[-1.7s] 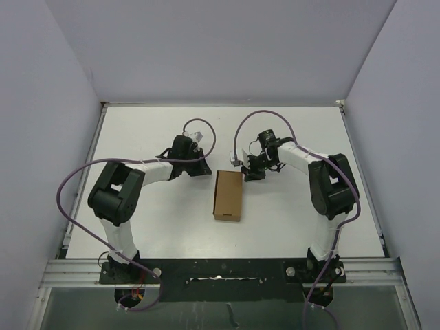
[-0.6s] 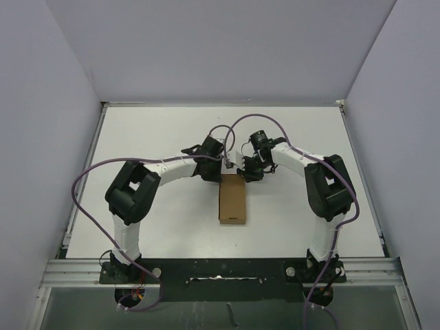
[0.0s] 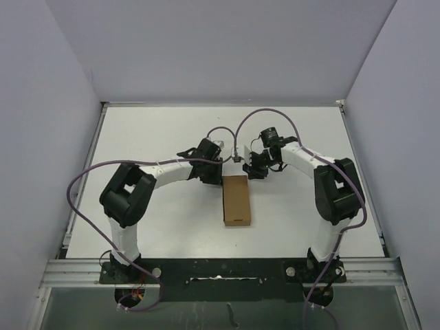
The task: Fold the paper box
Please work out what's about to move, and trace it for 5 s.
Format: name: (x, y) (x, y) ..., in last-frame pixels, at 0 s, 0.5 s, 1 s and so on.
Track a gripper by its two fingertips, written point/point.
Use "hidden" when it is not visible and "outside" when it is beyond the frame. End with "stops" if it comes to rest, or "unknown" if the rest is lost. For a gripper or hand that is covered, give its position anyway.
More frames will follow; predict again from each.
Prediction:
brown cardboard box: (236, 201) (236, 201) (236, 201) (237, 200) (237, 199) (237, 199) (242, 196) (251, 193) (253, 192) (256, 192) (260, 192)
robot's left gripper: (218, 183)/(221, 184) (211, 190)/(214, 190) (222, 209)/(223, 209) (207, 192)/(216, 194) (203, 194)/(220, 196) (209, 197)/(223, 195) (212, 199)/(225, 194) (220, 196)/(228, 193) (238, 190)/(242, 189) (246, 187)/(250, 187) (250, 187)/(254, 187)
robot's right gripper: (248, 178)/(249, 175) (252, 196)/(251, 192) (250, 207)/(249, 204) (254, 194)/(256, 181) (248, 192)/(251, 190) (248, 192)/(250, 192) (253, 191)/(254, 191) (258, 192)/(260, 192) (267, 183)/(268, 183) (253, 193)/(254, 193) (272, 185)/(273, 185)

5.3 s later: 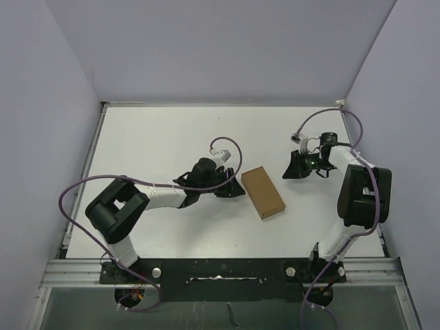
brown cardboard box: (263, 192) (260, 190) (256, 187) (254, 186) (254, 184) (252, 180) stops
robot's left gripper: (239, 192)/(244, 192) (241, 189)/(246, 190) (245, 166)/(251, 167) (218, 163)/(228, 165) (200, 174)/(214, 183) (195, 178)/(209, 183) (197, 182)/(209, 183) (195, 184)/(208, 184) (191, 183)/(206, 181) (180, 137)/(202, 141) (176, 131)/(199, 138)
robot's right gripper: (283, 177)/(284, 177) (274, 189)/(275, 189) (265, 194)/(266, 193) (261, 203)/(261, 198) (252, 208)/(252, 207) (253, 191)/(253, 190) (264, 193)/(264, 192) (269, 189)/(269, 188) (271, 189)/(275, 168) (289, 136)/(308, 115) (293, 122)/(317, 107)

